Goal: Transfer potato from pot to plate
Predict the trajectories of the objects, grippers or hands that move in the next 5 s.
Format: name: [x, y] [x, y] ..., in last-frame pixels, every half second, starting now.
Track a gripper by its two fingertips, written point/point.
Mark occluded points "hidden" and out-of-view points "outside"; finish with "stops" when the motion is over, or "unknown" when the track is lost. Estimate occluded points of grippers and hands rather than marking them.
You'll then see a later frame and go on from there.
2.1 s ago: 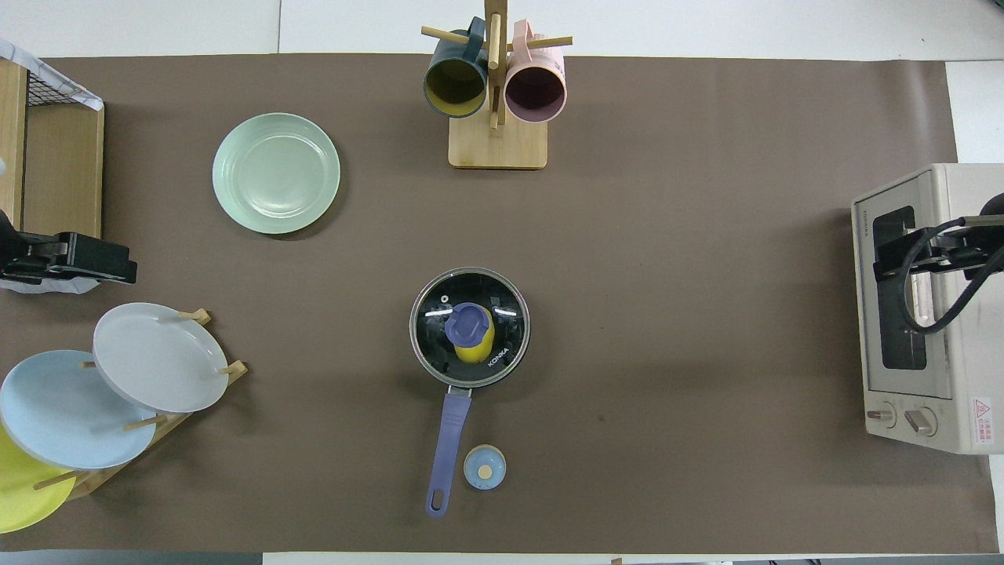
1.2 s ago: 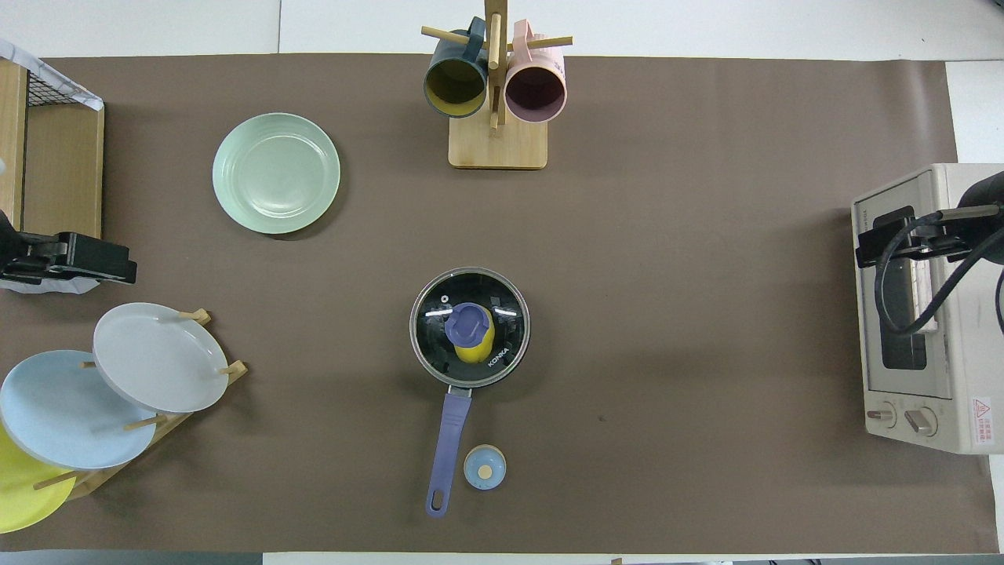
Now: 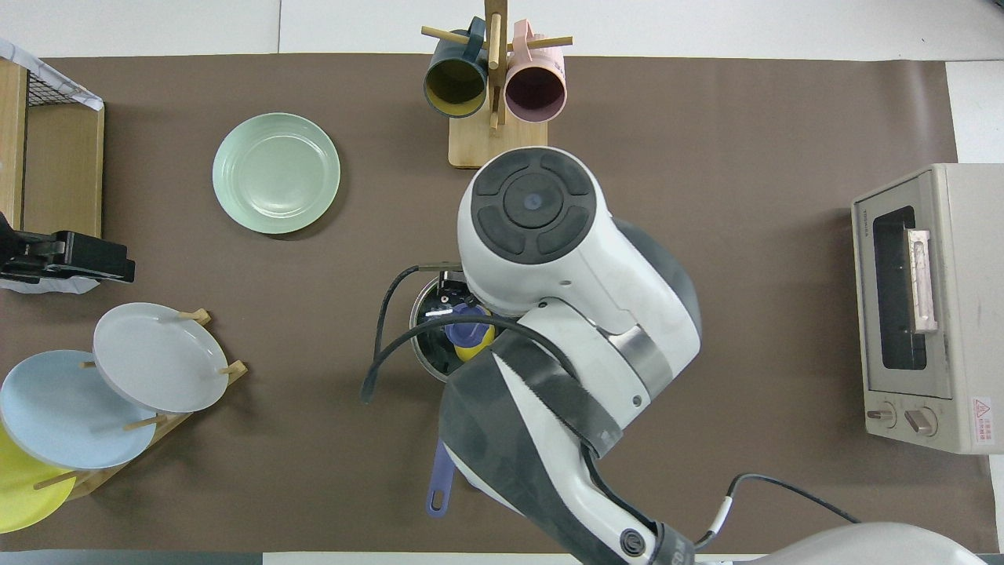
glass lid with blue knob: [469, 326] hidden hidden hidden hidden hidden hidden [528, 273] [618, 226] [688, 207] [729, 207]
robot's left gripper: [124, 269]/[34, 271] [122, 263]/[32, 266] [124, 264]/[34, 265] [124, 264]/[34, 266] [125, 265]/[35, 266] [130, 265]/[40, 266] [142, 267]/[53, 266] [206, 267]/[119, 266] [376, 280]/[301, 283] [471, 310]/[409, 312] [485, 304]/[426, 310]
robot's right gripper: [539, 297]/[467, 293] [492, 317]/[425, 317] [492, 316]/[428, 321] [495, 322]/[434, 331] [490, 323]/[444, 330] [489, 322]/[446, 329] [492, 303]/[447, 311] [553, 254]/[509, 266] [648, 210]/[606, 227] [720, 185]/[683, 205] [754, 191]/[721, 212]

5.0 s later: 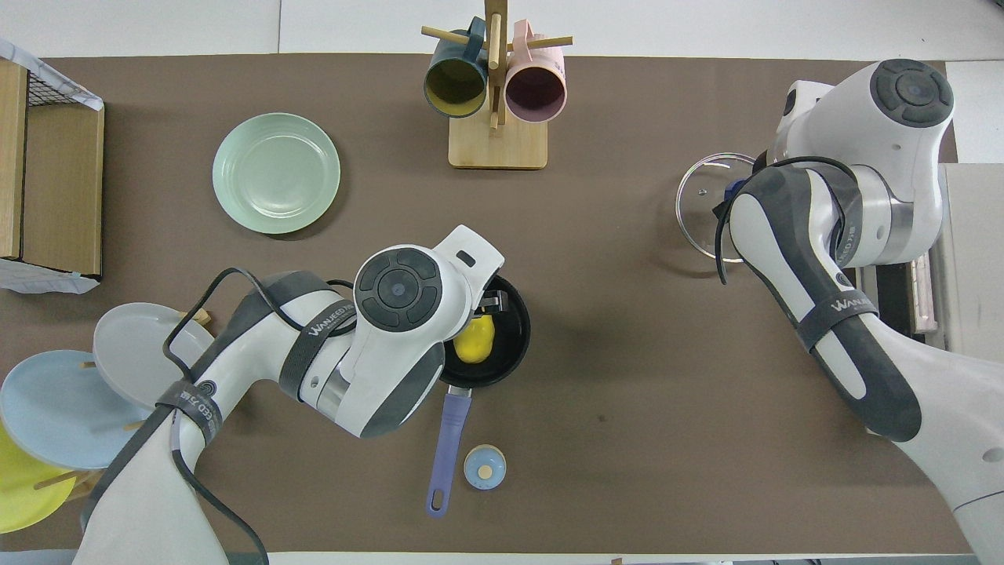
yellow potato: [472, 333] [472, 333] hidden hidden hidden hidden [434, 314] [349, 255] [265, 195] [265, 165] [267, 159]
robot's left gripper: [486, 304]/[426, 310] [496, 311]/[439, 319] [501, 321]/[444, 328] [503, 331]/[447, 337] [494, 332]/[457, 335] [491, 330]/[454, 333] [454, 306]/[412, 313] [363, 249]/[319, 258] [282, 190]/[241, 196] [280, 157]/[244, 157] [281, 161]/[246, 160]
robot's right gripper: [754, 192]/[722, 213] [747, 201]/[715, 221] [757, 200]/[714, 227] [780, 197]/[729, 223] [853, 207]/[789, 228] [922, 247]/[845, 251] [933, 258]/[850, 264] [963, 275]/[876, 281] [970, 278]/[884, 282] [978, 277]/[890, 281] [998, 271]/[909, 271]

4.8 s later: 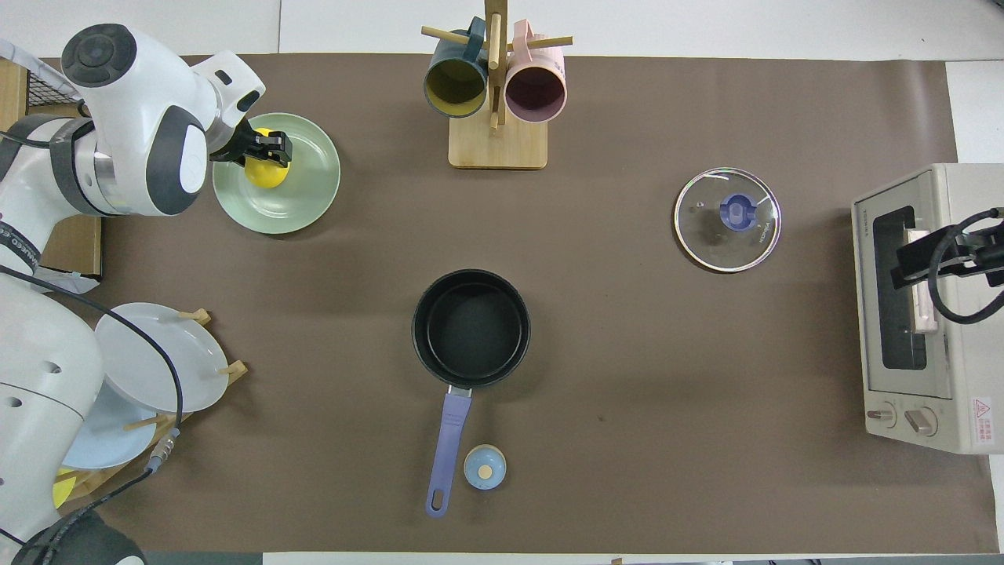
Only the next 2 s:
robot's left gripper: [281, 159]/[245, 159] [288, 164]/[237, 162] [248, 155]/[185, 153] [153, 156]/[71, 155] [118, 222]/[29, 222]
robot's right gripper: [988, 277]/[900, 279] outside/[921, 268] stops

